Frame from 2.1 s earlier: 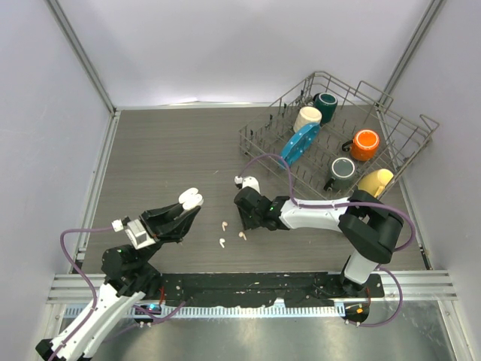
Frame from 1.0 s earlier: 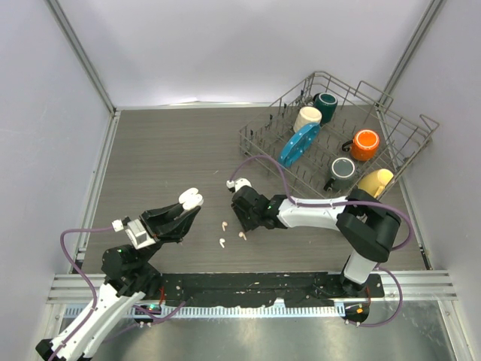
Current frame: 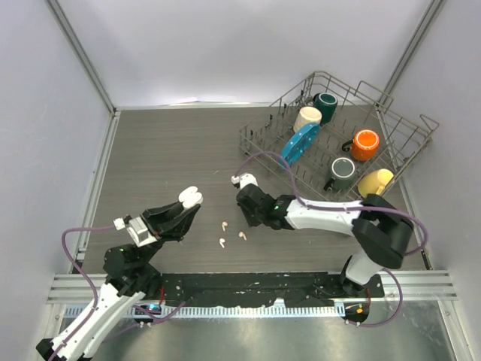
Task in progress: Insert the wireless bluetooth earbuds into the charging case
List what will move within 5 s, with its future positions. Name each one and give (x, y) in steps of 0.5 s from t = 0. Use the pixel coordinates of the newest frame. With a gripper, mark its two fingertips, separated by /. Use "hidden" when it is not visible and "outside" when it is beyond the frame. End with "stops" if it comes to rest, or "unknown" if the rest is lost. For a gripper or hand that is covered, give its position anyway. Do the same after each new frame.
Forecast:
white charging case: (190, 197) (192, 195) (198, 198) stops
white earbud: hidden hidden (231, 189) (213, 190) (202, 196) stops
robot's left gripper: (193, 197)/(198, 203) (194, 194)/(199, 200) (201, 198)/(206, 204) (203, 199)/(208, 205) (202, 200)/(206, 206) stops
robot's right gripper: (248, 217)/(252, 215) (247, 192)/(252, 190) (228, 188)/(234, 184) (208, 191)/(213, 186) (198, 196)/(203, 192) stops

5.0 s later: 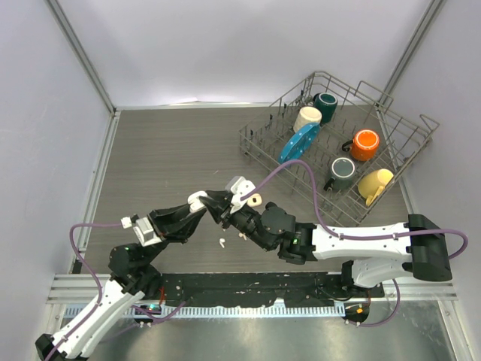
robot's right gripper: (200, 197)/(205, 192) (200, 199)/(205, 194) (194, 201)/(213, 184) (209, 178)/(225, 167) (200, 199)/(212, 192) (194, 201)/(201, 198) (194, 203)/(199, 201) (195, 203)/(200, 200) (197, 203)/(204, 200) stops

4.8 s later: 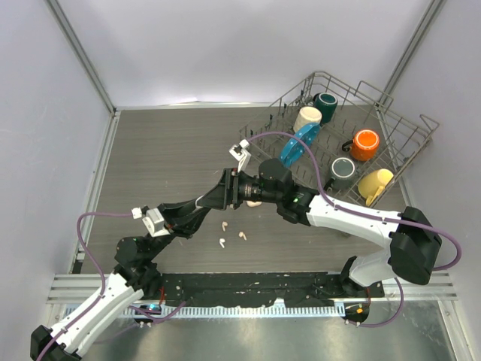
robot's right gripper: (198, 204)/(205, 201) (198, 203)/(205, 200) (203, 202)/(212, 195) (198, 205)/(207, 203) (198, 204)/(203, 204) (198, 204)/(203, 204) (197, 204)/(202, 204) (197, 204)/(201, 204) (197, 203)/(201, 204) (206, 202)/(214, 197) (207, 203)/(217, 198)

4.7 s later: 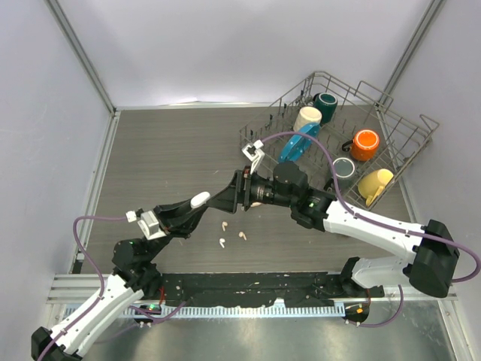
white charging case: (200, 199) (201, 199) (198, 199) (194, 198) (192, 198) (191, 197) stops
robot's left gripper: (203, 197)/(207, 202) (204, 198)/(208, 203) (208, 202)/(211, 208) (199, 199)/(204, 205) (196, 198)/(201, 203) (195, 197)/(200, 201) (193, 195)/(198, 199) stops
robot's right gripper: (207, 203)/(217, 197) (206, 203)/(216, 197) (205, 195)/(214, 190) (232, 169)/(245, 165) (239, 211)/(250, 211) (224, 234)/(234, 232) (218, 234)/(227, 232) (217, 236)/(225, 234) (218, 239)/(226, 237) stops

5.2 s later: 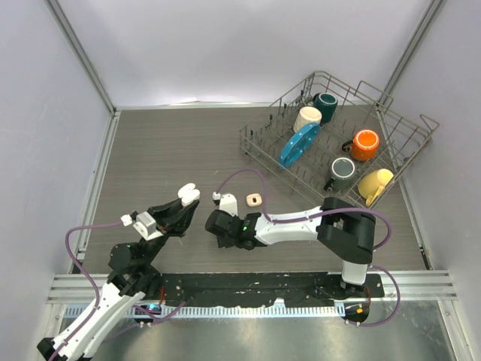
white earbud: hidden hidden hidden hidden hidden hidden (230, 193) (217, 191) (201, 193) (193, 196) (192, 197)
robot's left gripper: (192, 194)/(197, 198) (192, 194)/(197, 198) (192, 194)/(197, 198) (192, 194)/(197, 198) (192, 194)/(197, 198) (190, 192)/(195, 197) (192, 192)/(197, 196) (197, 193)/(202, 198) (201, 194)/(206, 199) stops
robot's right gripper: (220, 239)/(227, 237) (219, 240)/(227, 238) (219, 240)/(226, 238) (221, 241)/(226, 239) (220, 238)/(225, 237) (228, 215)/(232, 214) (230, 192)/(234, 191) (215, 190)/(219, 187) (201, 193)/(205, 189) (192, 195)/(196, 191) (192, 194)/(196, 191)

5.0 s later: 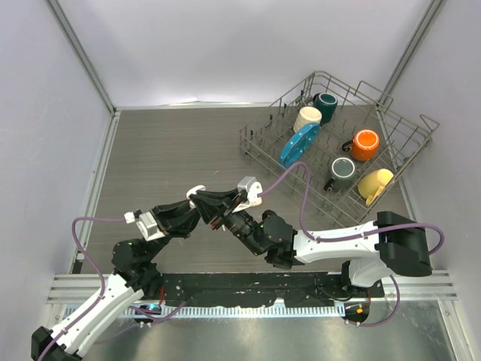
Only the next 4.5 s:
white charging case: (196, 196) (195, 195) (194, 194) (194, 194) (194, 195) (201, 195) (208, 199) (211, 201) (209, 196) (207, 191)
robot's left gripper: (202, 196)/(206, 202) (199, 195)/(204, 200) (198, 194)/(203, 199) (199, 194)/(204, 199) (199, 194)/(204, 199) (205, 196)/(209, 201) (209, 202)/(213, 207) (218, 204)/(221, 210) (217, 204)/(220, 210) (210, 193)/(214, 197)
robot's right gripper: (192, 194)/(196, 191) (190, 196)/(194, 192) (190, 197)/(194, 194) (183, 205)/(200, 190) (193, 182)/(217, 166) (239, 142)/(264, 141) (234, 160)/(255, 157) (213, 178)/(233, 170) (213, 190)/(231, 177) (229, 183)/(251, 170)

